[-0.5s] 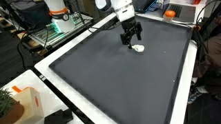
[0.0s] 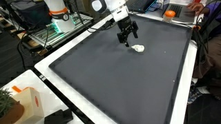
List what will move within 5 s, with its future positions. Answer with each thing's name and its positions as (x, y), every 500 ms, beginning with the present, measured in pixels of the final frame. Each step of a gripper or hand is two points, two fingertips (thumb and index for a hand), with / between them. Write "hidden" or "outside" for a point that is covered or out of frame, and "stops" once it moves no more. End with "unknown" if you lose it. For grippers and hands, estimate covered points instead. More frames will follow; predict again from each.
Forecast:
human hand: (191, 10)/(187, 7) (192, 12)/(188, 9) (193, 13)/(189, 12) (194, 14)/(190, 13) (195, 14)/(190, 13) (195, 14)/(190, 13) (194, 14)/(190, 13) stops
gripper: (129, 46)/(136, 38) (129, 46)/(137, 37) (129, 44)/(137, 36) (132, 41)/(140, 32) (134, 41)/(141, 31) (135, 41)/(143, 31) (135, 45)/(143, 36) (134, 47)/(143, 38) (135, 49)/(144, 40) stops

